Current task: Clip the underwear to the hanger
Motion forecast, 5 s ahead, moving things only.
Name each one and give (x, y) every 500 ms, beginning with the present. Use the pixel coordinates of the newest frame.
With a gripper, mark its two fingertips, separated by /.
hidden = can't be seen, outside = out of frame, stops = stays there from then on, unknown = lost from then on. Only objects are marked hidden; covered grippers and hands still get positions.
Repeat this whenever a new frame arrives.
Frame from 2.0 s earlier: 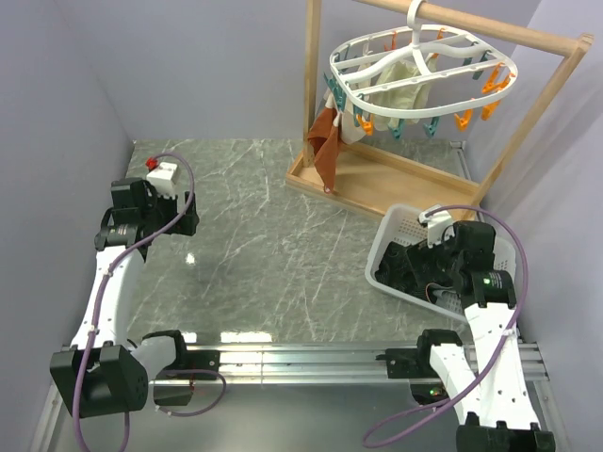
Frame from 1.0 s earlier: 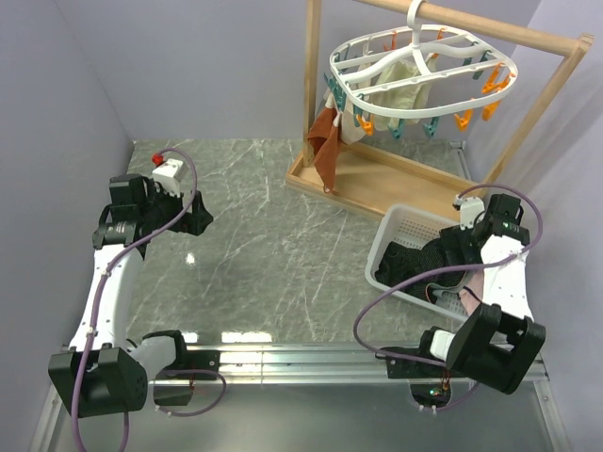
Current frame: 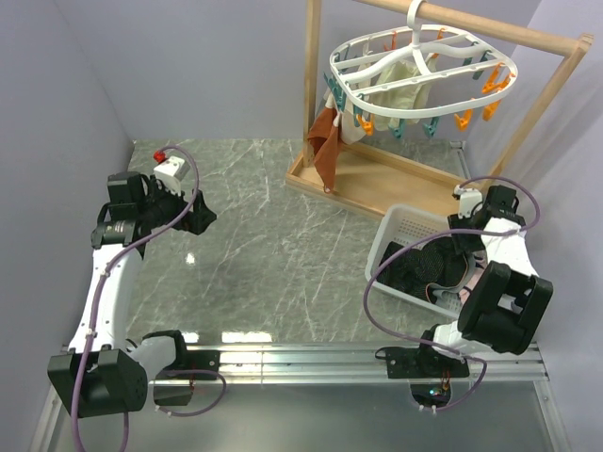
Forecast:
black striped underwear: (423, 267) (420, 264) (413, 258) (367, 236) (292, 263) (282, 266) (283, 264) (277, 261) (262, 253) (257, 250) (255, 246)
robot's left gripper: (188, 204)/(215, 215) (189, 203)/(216, 215) (192, 196)/(218, 208) (198, 189)/(221, 196) (171, 191)/(190, 185) (178, 217)/(196, 213) (223, 228)/(237, 228) (244, 230)/(244, 230) (209, 230)/(209, 230) (212, 231)/(212, 231) (210, 224)/(210, 224)
robot's right gripper: (454, 250)/(466, 248) (458, 240)/(458, 240) (427, 222)/(427, 222) (370, 189)/(370, 189) (266, 229)/(266, 229) (267, 240)/(275, 226) (318, 250)/(330, 243) (319, 249)/(331, 243) (308, 245)/(321, 243) (296, 242)/(310, 245) (299, 233)/(299, 233)

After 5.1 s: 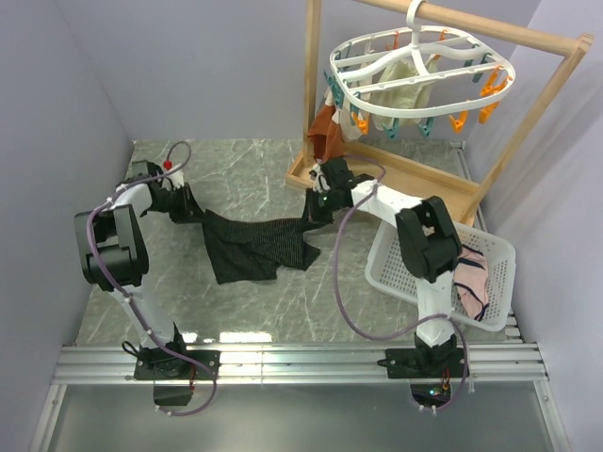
black striped underwear: (254, 246) (250, 219) (253, 252) (248, 273) (248, 271) (249, 269) (252, 270) (265, 273) stops
robot's left gripper: (208, 219)/(208, 219) (193, 192)/(193, 192) (192, 226)/(192, 226) (197, 234)/(199, 235) (202, 224)/(209, 225) (185, 214)/(208, 216) (172, 203)/(198, 207) (153, 159)/(184, 169) (257, 163)/(277, 186) (327, 135)/(345, 157) (360, 131)/(374, 149)
robot's right gripper: (299, 230)/(299, 230) (303, 221)/(303, 221) (324, 238)/(324, 238) (302, 247)/(302, 247) (298, 240)/(312, 232) (283, 267)/(292, 253) (291, 298)/(297, 283) (304, 267)/(314, 246) (345, 203)/(369, 182) (378, 171)/(409, 162) (386, 151)/(411, 147)

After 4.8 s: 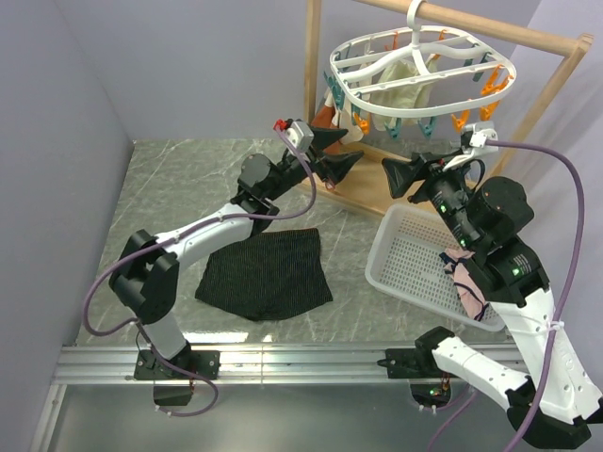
robot's left gripper: (348, 131)/(363, 151) (365, 126)/(378, 142) (370, 123)/(376, 129) (374, 129)/(378, 133) (377, 130)/(381, 135) (378, 134)/(381, 139) (376, 136)/(379, 140) (378, 137)/(381, 142) (379, 139)/(382, 144) (378, 140)/(380, 144) (377, 139)/(384, 151)
robot's right gripper: (386, 157)/(413, 152) (388, 146)/(410, 142) (377, 142)/(399, 137) (368, 130)/(392, 127) (369, 132)/(393, 131) (364, 127)/(386, 128) (363, 128)/(384, 129) (370, 129)/(392, 130) (362, 128)/(383, 128) (365, 127)/(380, 127) (371, 124)/(378, 124)

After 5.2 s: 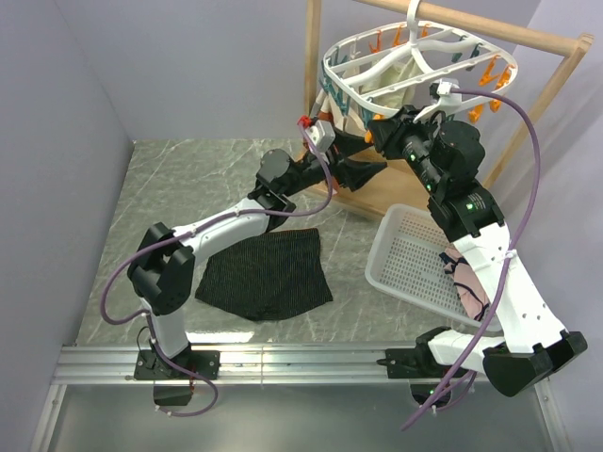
black striped underwear: (265, 273) (265, 273) (265, 273) (264, 272) (263, 269) (283, 255) (303, 239) (324, 215) (336, 199) (344, 199) (347, 200)
robot's left gripper: (375, 142)/(385, 163) (281, 176)/(298, 185) (222, 242)/(249, 239) (214, 246)/(240, 242) (225, 237)/(239, 236) (261, 235)/(261, 235) (304, 199)/(304, 199) (326, 179)/(326, 179) (341, 166)/(341, 166) (349, 164)/(349, 164) (353, 165)/(353, 165)
robot's right gripper: (372, 121)/(378, 121) (371, 121)/(378, 121) (371, 122)/(377, 122) (370, 122)/(377, 122) (369, 123)/(376, 123) (368, 126)/(374, 127) (365, 129)/(371, 129) (362, 128)/(368, 129) stops

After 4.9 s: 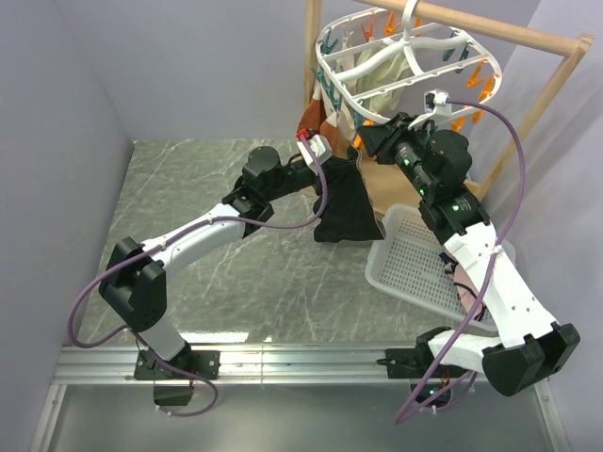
black striped underwear: (347, 201) (348, 200) (350, 200) (348, 198) (347, 196) (348, 194) (350, 193) (352, 192) stops
robot's left gripper: (353, 165)/(353, 165) (354, 164)/(354, 164) (355, 163)/(355, 163) (356, 160)/(356, 160) (352, 159)/(352, 159) (352, 155)/(352, 155) (357, 151)/(357, 151) (360, 150)/(360, 150) (362, 148)/(362, 148) (363, 145)/(363, 145) (359, 144)/(360, 146)
robot's right gripper: (359, 128)/(365, 128) (359, 128)/(365, 128) (360, 128)/(365, 128) (361, 128)/(367, 128) (361, 128)/(367, 128) (361, 128)/(366, 128) (360, 127)/(366, 128) (361, 127)/(366, 127) (361, 126)/(368, 126) (350, 132)/(365, 133) (343, 140)/(366, 138)

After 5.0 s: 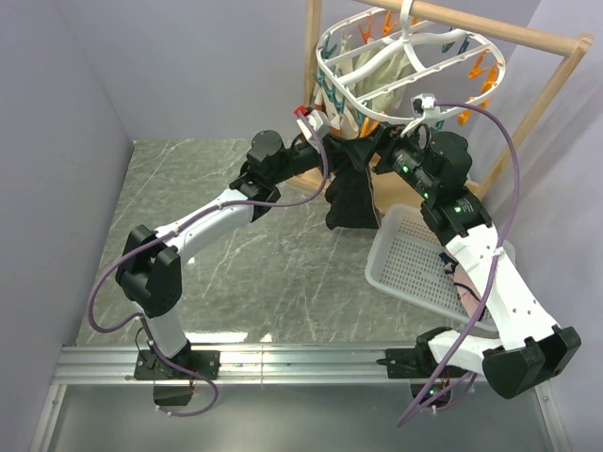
black striped underwear: (352, 188) (353, 190) (364, 190) (353, 187) (358, 186) (356, 186) (354, 186) (350, 182) (351, 185) (349, 182) (344, 179)
robot's left gripper: (358, 144)/(359, 147) (336, 143)/(346, 155) (327, 151)/(342, 173) (348, 178)/(360, 212) (403, 163)/(422, 188) (411, 129)/(436, 145) (422, 131)/(427, 134) (415, 133)/(420, 136) (416, 134)/(421, 138) (416, 135)/(420, 138) (410, 135)/(421, 146)
robot's right gripper: (343, 142)/(366, 140) (343, 169)/(368, 165) (347, 186)/(370, 177) (381, 176)/(408, 167) (420, 146)/(451, 145) (428, 137)/(457, 137) (419, 138)/(445, 135) (413, 132)/(434, 127) (397, 135)/(419, 126) (397, 129)/(411, 125) (402, 125)/(404, 124)

